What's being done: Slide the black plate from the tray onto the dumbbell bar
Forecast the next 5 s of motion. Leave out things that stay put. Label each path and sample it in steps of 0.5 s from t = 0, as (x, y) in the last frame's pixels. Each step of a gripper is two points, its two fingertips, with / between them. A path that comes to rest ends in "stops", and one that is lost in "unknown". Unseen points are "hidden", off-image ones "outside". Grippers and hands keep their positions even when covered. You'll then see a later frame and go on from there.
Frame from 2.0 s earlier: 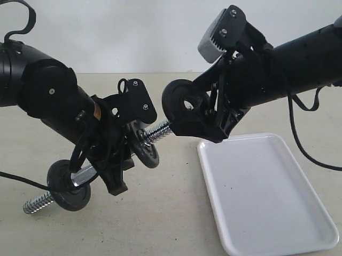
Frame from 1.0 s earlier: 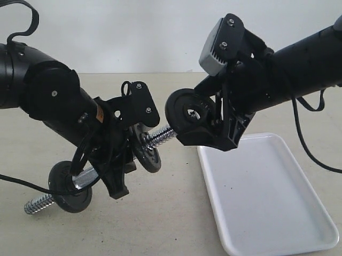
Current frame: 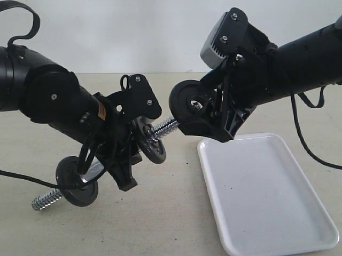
black weight plate: (194, 105) (207, 90) (207, 88) (206, 88) (206, 94) (205, 93) (202, 97) (199, 99) (198, 101) (196, 103) (195, 104)
robot's right gripper: (179, 128)/(198, 88) (192, 110)/(212, 74) (191, 109)/(207, 73) (191, 110)/(206, 73) (192, 116)/(208, 81) (190, 110)/(208, 76) (187, 114)/(205, 82) (184, 116)/(202, 86) (181, 116)/(199, 88) (179, 117)/(194, 90) (178, 120)/(192, 92)

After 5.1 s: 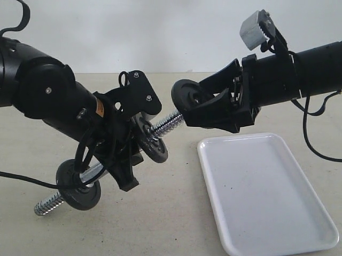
black weight plate: (194, 104) (194, 105) (194, 106) (194, 105) (193, 106) (191, 104) (189, 102) stops
chrome dumbbell bar with plates: (115, 161) (115, 161) (114, 162) (114, 161) (113, 162) (112, 164) (110, 166) stops
robot's left gripper: (135, 149)/(140, 161) (135, 150)/(140, 162) (134, 151)/(139, 163) (135, 150)/(140, 162) (133, 152)/(138, 164) (129, 155)/(134, 167) stops
robot's right gripper: (179, 120)/(192, 92) (179, 120)/(192, 92) (179, 121)/(194, 94) (179, 119)/(196, 94) (177, 119)/(191, 93) (173, 115)/(187, 90) stops

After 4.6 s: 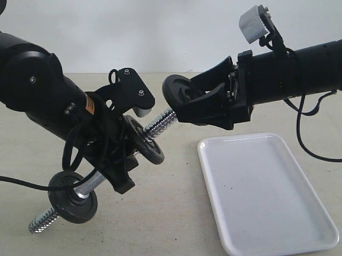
black weight plate: (186, 100) (186, 101) (186, 102) (187, 102) (187, 102) (187, 102) (187, 102) (186, 102) (186, 104) (188, 112) (189, 118)
robot's right gripper: (172, 113)/(185, 87) (172, 116)/(186, 90) (172, 115)/(189, 91) (172, 115)/(189, 91) (172, 114)/(189, 92) (172, 113)/(190, 93) (172, 114)/(190, 92) (173, 117)/(189, 89) (172, 114)/(189, 92) (173, 125)/(187, 101) (175, 134)/(186, 107)

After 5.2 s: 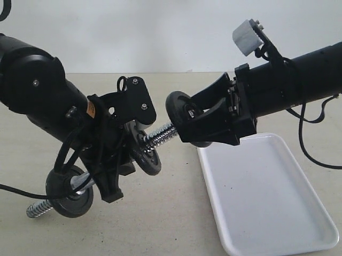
black weight plate: (189, 119) (184, 121) (177, 124) (166, 131) (156, 135) (148, 139) (145, 142) (145, 143) (144, 142) (133, 128) (134, 128)
chrome dumbbell bar with plates: (108, 168) (108, 167) (108, 167) (108, 167) (107, 167) (106, 168) (106, 168) (106, 168) (106, 166) (96, 157) (97, 159)
robot's left gripper: (128, 156)/(132, 170) (128, 156)/(132, 169) (128, 156)/(132, 169) (129, 155)/(132, 169) (129, 155)/(132, 169) (127, 158)/(130, 171) (127, 158)/(130, 171) (127, 156)/(131, 170) (127, 156)/(131, 169) (115, 143)/(120, 154) (116, 144)/(123, 154)
robot's right gripper: (176, 135)/(186, 108) (173, 137)/(181, 107) (170, 139)/(176, 106) (155, 150)/(162, 118) (150, 153)/(158, 121) (140, 160)/(149, 127) (139, 160)/(150, 128) (136, 160)/(153, 129) (137, 161)/(156, 132) (140, 161)/(160, 134) (140, 162)/(161, 135)

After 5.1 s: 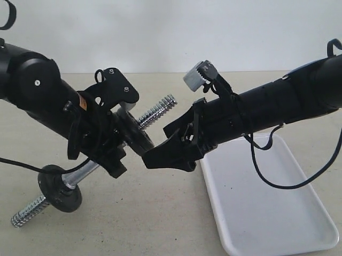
black weight plate: (135, 129) (108, 119) (107, 137) (108, 137) (110, 137) (108, 138) (118, 134) (134, 131) (154, 133) (171, 134) (173, 133)
chrome dumbbell bar with plates: (97, 159) (82, 157) (83, 168) (89, 167) (98, 168) (100, 169) (113, 165) (130, 162) (153, 164) (169, 166) (171, 164)
robot's left gripper: (118, 145)/(124, 155) (96, 144)/(106, 148) (96, 159)/(107, 161) (99, 160)/(110, 160) (104, 161)/(116, 159) (105, 162)/(117, 158) (122, 161)/(133, 157) (132, 156)/(143, 152) (157, 157)/(168, 152) (176, 158)/(188, 154) (176, 154)/(187, 150)
robot's right gripper: (141, 164)/(162, 137) (150, 174)/(172, 148) (155, 184)/(180, 165) (161, 182)/(192, 167) (189, 182)/(190, 182) (201, 194)/(202, 194) (204, 202)/(204, 202) (241, 214)/(241, 214) (239, 209)/(240, 208) stops

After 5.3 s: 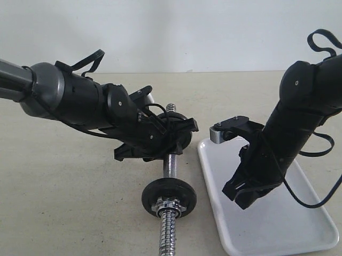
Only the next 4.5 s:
black weight plate: (172, 131) (172, 131) (172, 131) (175, 132) (187, 129) (187, 128) (179, 127) (171, 126) (163, 126) (157, 125)
chrome dumbbell bar with plates: (170, 162) (170, 162) (169, 162) (172, 161) (183, 159) (182, 159) (173, 158) (164, 158) (155, 157) (149, 156)
robot's left gripper: (174, 153)/(185, 149) (174, 153)/(185, 149) (174, 153)/(185, 149) (173, 153)/(186, 149) (171, 123)/(196, 113) (164, 135)/(190, 136) (158, 132)/(183, 138) (142, 142)/(166, 153) (115, 139)/(136, 156) (113, 149)/(115, 150)
robot's right gripper: (239, 207)/(239, 207) (239, 207)/(239, 207) (239, 207)/(239, 207) (238, 206)/(238, 205) (233, 193)/(234, 193) (224, 180)/(225, 180) (224, 169)/(224, 169) (224, 146)/(224, 146) (226, 128)/(227, 127) (227, 134)/(227, 133)

